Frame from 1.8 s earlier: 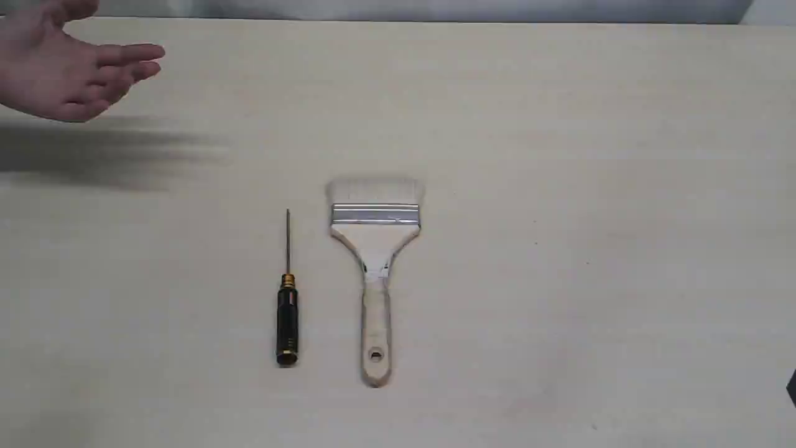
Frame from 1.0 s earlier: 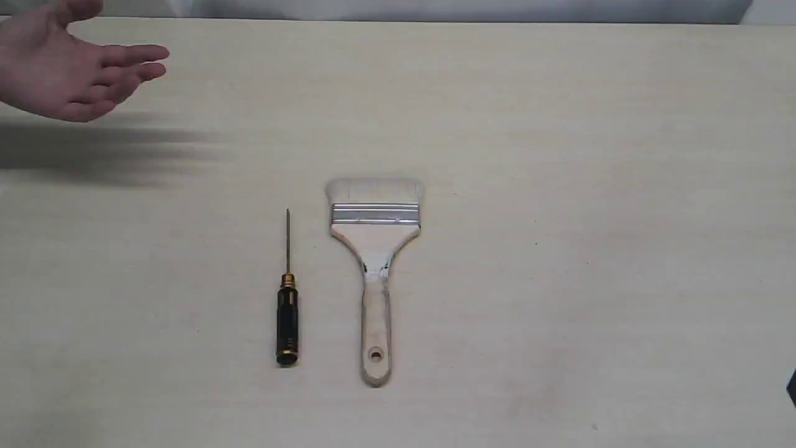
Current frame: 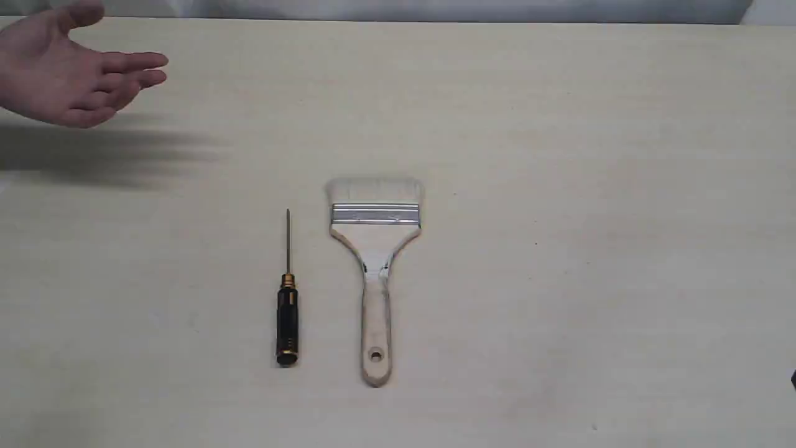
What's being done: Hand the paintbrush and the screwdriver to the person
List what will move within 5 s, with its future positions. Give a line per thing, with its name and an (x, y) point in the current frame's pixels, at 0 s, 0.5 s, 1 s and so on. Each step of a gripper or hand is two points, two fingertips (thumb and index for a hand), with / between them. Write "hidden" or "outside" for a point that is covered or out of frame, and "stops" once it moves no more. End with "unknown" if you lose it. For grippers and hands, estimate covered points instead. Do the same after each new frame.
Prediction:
person's hand: (101, 11)/(167, 59) (101, 13)/(166, 61) (102, 15)/(165, 64) (100, 20)/(162, 69) (99, 27)/(161, 77) (100, 32)/(161, 81) (100, 33)/(161, 82) (101, 34)/(162, 83) (102, 32)/(162, 82) stops
robot's right gripper: outside outside outside outside outside outside outside (421, 30)/(478, 3) (351, 166)/(409, 141) (330, 252)/(386, 229) (341, 287)/(397, 267)

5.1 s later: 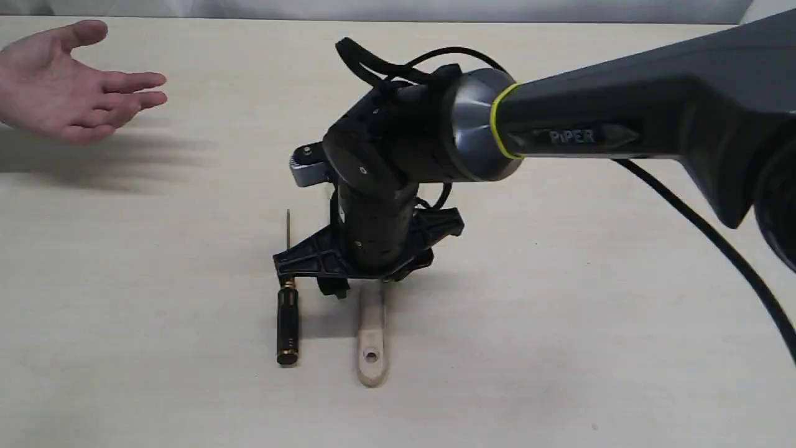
wide paintbrush with wooden handle: (373, 276) (356, 270) (286, 159) (217, 47) (122, 55) (47, 114) hidden hidden hidden hidden hidden
person's hand: (106, 29)/(165, 78) (109, 32)/(169, 82) (123, 26)/(185, 85) (136, 19)/(200, 88) (137, 53)/(209, 124) (104, 97)/(150, 182) (68, 101)/(91, 186) (40, 88)/(59, 153) (12, 75)/(27, 121) (150, 15)/(189, 72) (176, 15)/(225, 76)
robot's right gripper: (337, 296)/(394, 279) (356, 288)/(384, 280) (347, 250)/(375, 237) outside (43, 63)/(83, 50) (65, 121)/(136, 97) outside (175, 168)/(255, 139) (227, 306)/(279, 280) (247, 328)/(295, 301) (256, 316)/(304, 289)

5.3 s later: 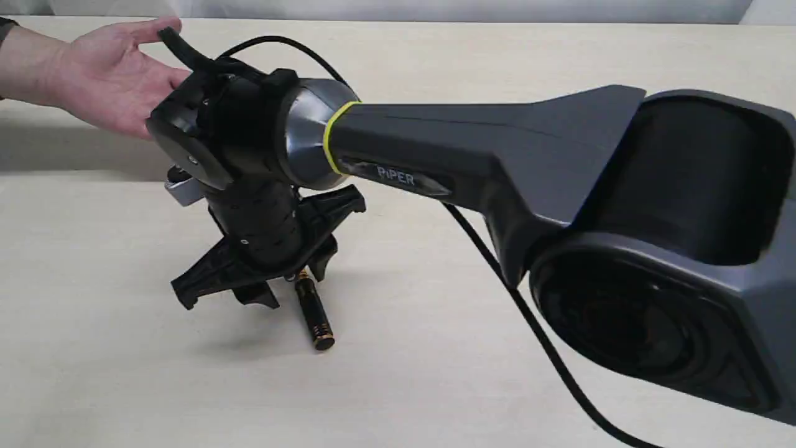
black and gold screwdriver: (300, 279) (250, 211) (201, 143) (172, 102) hidden hidden hidden hidden hidden hidden hidden
person's hand: (178, 22)/(230, 85) (161, 31)/(233, 96) (144, 40)/(237, 107) (134, 45)/(239, 113) outside outside outside outside outside outside outside
robot's right gripper: (270, 302)/(316, 276) (274, 318)/(308, 299) (248, 258)/(270, 245) (68, 53)/(99, 46) (82, 120)/(125, 103) (146, 20)/(153, 16) (53, 195)/(61, 187) (216, 403)/(222, 395) (308, 354)/(313, 347) (485, 180)/(491, 174) (719, 194)/(725, 191)

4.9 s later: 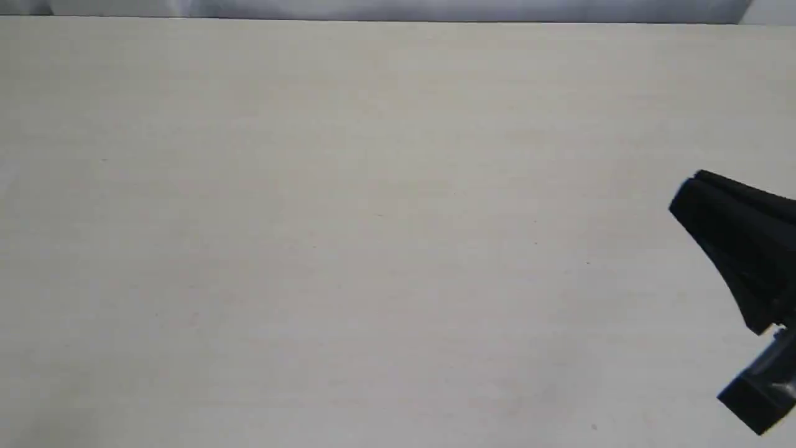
robot's right gripper: (686, 185)/(692, 181) outside outside outside outside outside outside outside stops

